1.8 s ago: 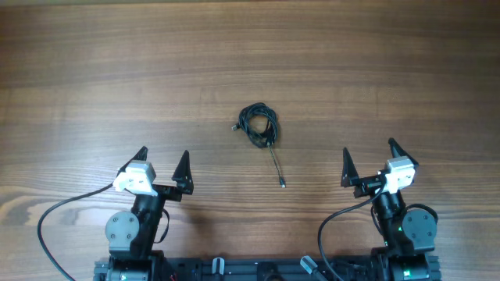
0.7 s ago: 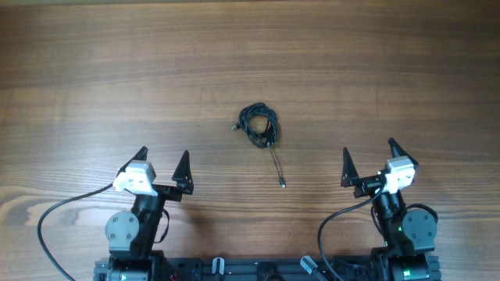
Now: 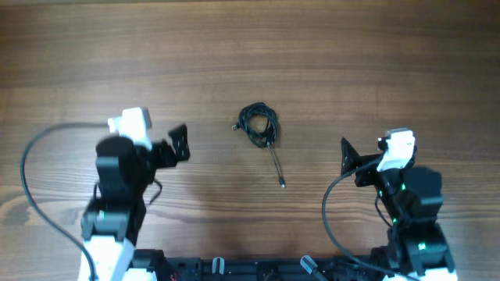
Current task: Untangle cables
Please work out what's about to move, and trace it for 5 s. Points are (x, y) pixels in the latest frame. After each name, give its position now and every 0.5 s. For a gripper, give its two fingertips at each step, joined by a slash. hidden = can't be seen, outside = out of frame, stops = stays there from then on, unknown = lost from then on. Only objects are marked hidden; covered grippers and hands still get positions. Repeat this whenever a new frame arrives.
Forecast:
thick black cable: (258, 125) (258, 125) (259, 126) (269, 128) (280, 131) (287, 133) (287, 135) (287, 136) (286, 137) (285, 134) (283, 130)
thin black cable: (259, 126) (259, 126) (259, 126) (270, 130) (280, 134) (284, 136) (280, 135) (277, 134) (277, 137) (274, 139) (271, 140)
long black USB cable: (262, 134) (262, 134) (262, 134) (270, 139) (278, 144) (281, 146) (279, 145) (276, 144) (275, 145) (276, 147) (278, 149)
robot's left gripper: (147, 132)/(185, 126) (162, 88)/(198, 82) (239, 114)/(257, 121) (257, 129)/(257, 129) (274, 131)/(274, 131) (284, 128)/(284, 128) (278, 105)/(278, 105) (252, 128)/(252, 128) (253, 149)/(253, 149) (230, 149)/(230, 149) (201, 134)/(220, 125)
robot's right gripper: (343, 140)/(383, 134) (334, 122)/(372, 118) (330, 123)/(367, 119) (329, 122)/(362, 121) (292, 147)/(306, 147) (301, 143)/(302, 143) (297, 157)/(297, 157) (307, 135)/(330, 138) (276, 117)/(293, 124) (286, 111)/(286, 111) (313, 123)/(313, 123)

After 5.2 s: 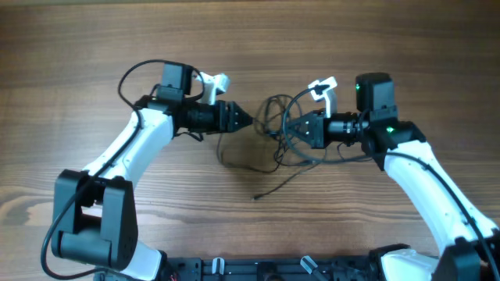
thick black cable: (283, 129) (281, 129) (280, 129) (281, 129) (281, 129) (273, 129) (256, 137) (256, 139) (259, 140) (267, 139) (257, 127)
thin black cable: (270, 140) (272, 140) (274, 140) (274, 140) (277, 139) (293, 144) (294, 150) (287, 150) (287, 149) (286, 142) (266, 132)
long black USB cable: (278, 150) (279, 152) (280, 153) (280, 153) (280, 152) (283, 155) (289, 162) (287, 165) (270, 159) (202, 137) (205, 147)
robot's left gripper: (238, 122)/(252, 121) (265, 141)/(276, 133) (271, 135)/(272, 134) (265, 126)/(273, 117) (274, 127)/(274, 127) (226, 105)/(226, 105) (206, 122)/(214, 108) (276, 137)/(289, 134) (264, 142)/(264, 142) (114, 110)/(114, 110) (197, 106)/(213, 97)
robot's right gripper: (284, 127)/(284, 127) (282, 120)/(283, 120) (283, 120)/(283, 120) (283, 120)/(283, 120) (283, 120)/(283, 120) (335, 153)/(335, 153) (300, 129)/(300, 129) (283, 130)/(283, 130) (303, 132)/(303, 132) (345, 132)/(345, 132) (276, 115)/(276, 115)

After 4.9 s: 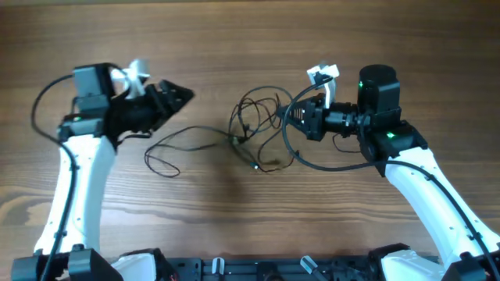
thick black cable: (256, 126) (262, 131) (277, 160) (274, 158) (278, 162) (278, 162) (278, 162) (263, 134) (262, 71) (279, 86) (294, 87)
thin black cable: (266, 131) (267, 137) (290, 149) (287, 151) (287, 155) (287, 155) (287, 156) (279, 132) (260, 91) (283, 139) (289, 137)
long black USB cable: (203, 147) (212, 147) (220, 158) (217, 159) (217, 159) (217, 159) (217, 159) (209, 158) (205, 149) (207, 152) (217, 153)
robot's left gripper: (175, 107)/(190, 94) (254, 122)/(254, 122) (227, 90)/(231, 89) (214, 133)/(227, 129) (213, 134)/(226, 130) (213, 134)/(226, 130) (213, 136)/(226, 132) (213, 136)/(225, 132) (213, 136)/(225, 132) (228, 99)/(246, 95) (278, 89)/(292, 98)
robot's right gripper: (278, 112)/(278, 112) (280, 117)/(280, 117) (299, 111)/(299, 111) (305, 115)/(306, 115) (293, 130)/(300, 131) (282, 120)/(289, 126) (269, 107)/(274, 112) (264, 132)/(264, 132) outside outside outside

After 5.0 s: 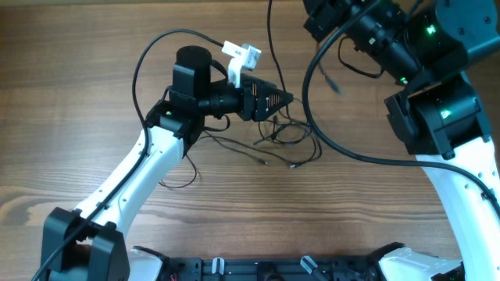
thick black cable: (294, 87) (309, 109) (420, 90) (402, 122) (395, 134) (395, 134) (410, 132) (419, 130) stops
thin black cable: (289, 137) (291, 139) (290, 139) (290, 139) (290, 139) (290, 139) (290, 139) (290, 139) (288, 135) (277, 84) (309, 66)
long black USB cable: (217, 153) (227, 160) (227, 170) stops
robot's left gripper: (278, 89)/(292, 98) (303, 136)/(298, 147) (272, 110)/(270, 117) (200, 124)/(226, 118) (184, 136)/(209, 131) (186, 136)/(210, 131) (187, 138)/(211, 132) (187, 138)/(211, 132) (187, 138)/(212, 132) (187, 138)/(212, 132) (231, 121)/(254, 117)
robot's right gripper: outside outside outside (435, 97)/(464, 108) (377, 85)/(384, 86) (335, 133)/(335, 133) (384, 137)/(384, 137) (353, 111)/(366, 116) (289, 129)/(295, 127) (299, 15)/(300, 15) (302, 20)/(303, 20)

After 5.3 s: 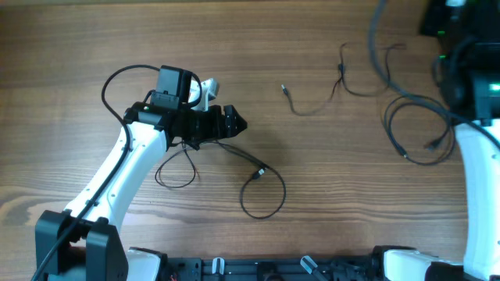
thin black cable: (348, 81) (363, 71) (363, 73) (383, 84) (468, 109) (452, 117) (446, 124) (445, 124) (445, 124) (447, 122) (450, 118)
robot's left gripper: (222, 131)/(247, 125) (211, 134)/(238, 128) (211, 135)/(237, 129) (210, 138)/(236, 132) (210, 138)/(236, 132) (210, 138)/(236, 132) (210, 138)/(236, 132) (210, 138)/(236, 132) (200, 140)/(227, 134) stops
robot's right gripper: outside (424, 43)/(436, 50) (338, 77)/(349, 86) (346, 96)/(347, 96) (460, 91)/(460, 91) (442, 64)/(473, 93) (402, 101)/(404, 102) (428, 135)/(430, 137) (404, 120)/(411, 125) (423, 140)/(424, 142) (356, 95)/(362, 97)

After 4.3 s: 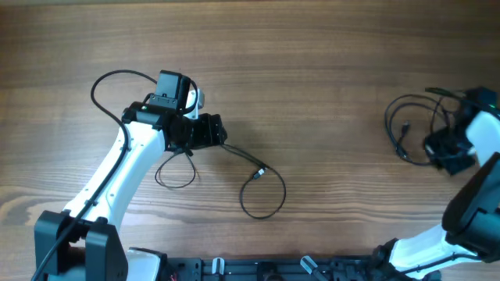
thin black cable: (445, 123) (448, 120) (451, 116) stops
long black USB cable: (227, 170) (227, 170) (227, 170) (227, 170) (225, 170) (221, 170) (245, 152) (373, 62) (426, 98) (426, 98) (437, 84)
robot's left gripper: (199, 142)/(226, 136) (199, 140)/(227, 134) (155, 145)/(185, 126) (125, 162)/(154, 137) (113, 168)/(139, 137) (110, 168)/(137, 139) (110, 169)/(137, 140) (140, 156)/(167, 130) (163, 149)/(194, 128) (177, 132)/(213, 125) (155, 159)/(193, 150)
robot's right gripper: (435, 164)/(435, 165) (396, 99)/(399, 101) (289, 130)/(309, 124) (221, 150)/(237, 139) (202, 119)/(219, 97) (201, 150)/(213, 130) (214, 136)/(214, 136) (418, 7)/(418, 7) (439, 35)/(482, 53) (312, 86)/(348, 85) (325, 125)/(363, 121)

